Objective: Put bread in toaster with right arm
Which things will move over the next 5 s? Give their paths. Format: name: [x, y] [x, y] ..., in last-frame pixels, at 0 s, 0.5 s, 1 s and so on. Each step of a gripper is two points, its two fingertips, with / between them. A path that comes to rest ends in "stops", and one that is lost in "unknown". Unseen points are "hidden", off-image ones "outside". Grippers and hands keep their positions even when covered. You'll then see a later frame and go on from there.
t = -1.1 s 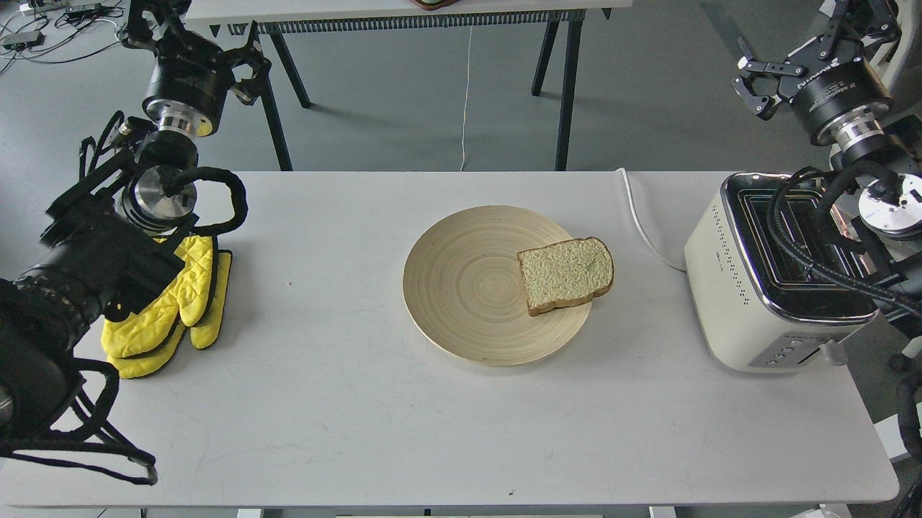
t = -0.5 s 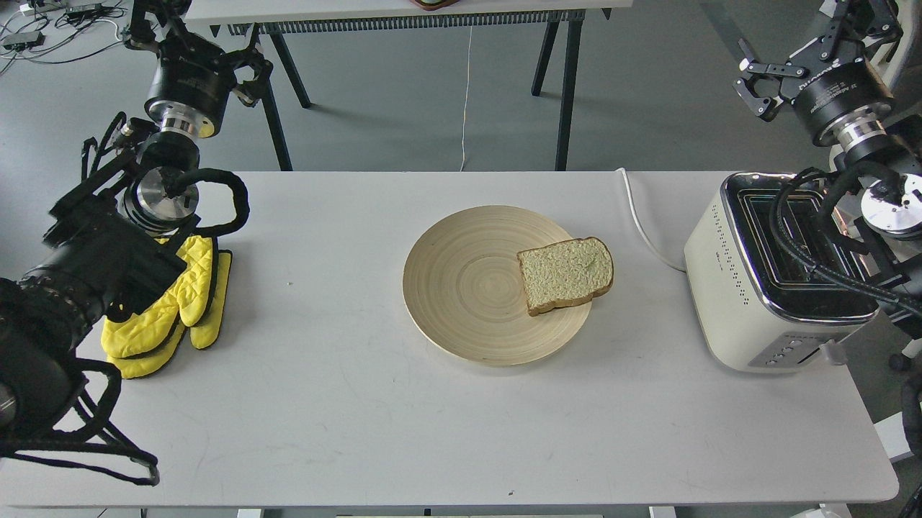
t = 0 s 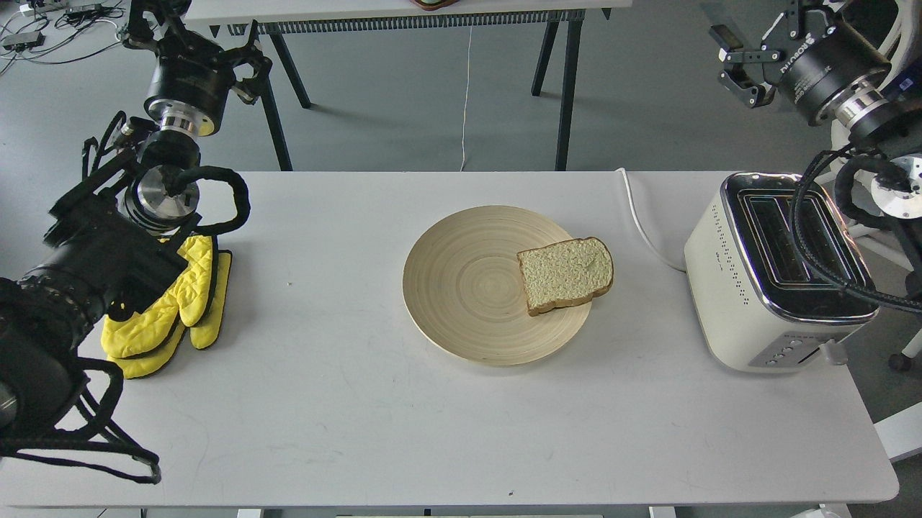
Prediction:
slice of bread: [565, 275] [565, 275] [565, 275] [565, 274] [563, 274] [560, 278] [560, 277] [557, 275] [565, 241] [671, 160] [809, 148]
robot's right gripper: outside/[722, 27] [621, 71]/[649, 107] [600, 195]/[637, 203] [585, 233]/[616, 241] [583, 253]/[614, 262] [587, 246]/[618, 255] [591, 258]/[614, 265] [595, 260]/[600, 261] [586, 242]/[586, 242] [711, 109]/[711, 109] [910, 87]/[910, 87]

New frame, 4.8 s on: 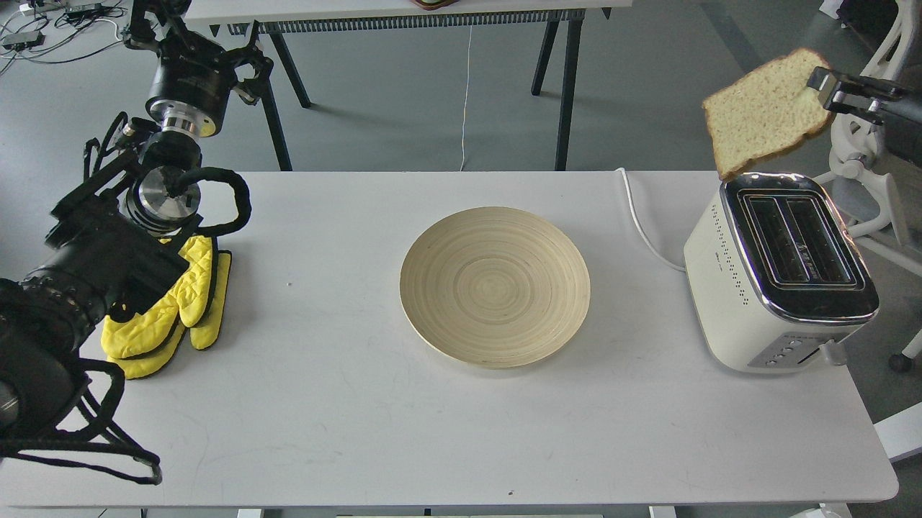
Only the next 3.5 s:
slice of bread: [768, 112] [850, 184] [803, 206] [822, 216] [821, 219] [777, 237] stops
robot's right gripper: [814, 81]/[814, 81] [910, 141]/[910, 141] [845, 179]/[845, 179] [874, 185]/[874, 185] [861, 188]/[877, 189] [808, 171]/[874, 177] [750, 35]/[761, 93] outside/[704, 14]

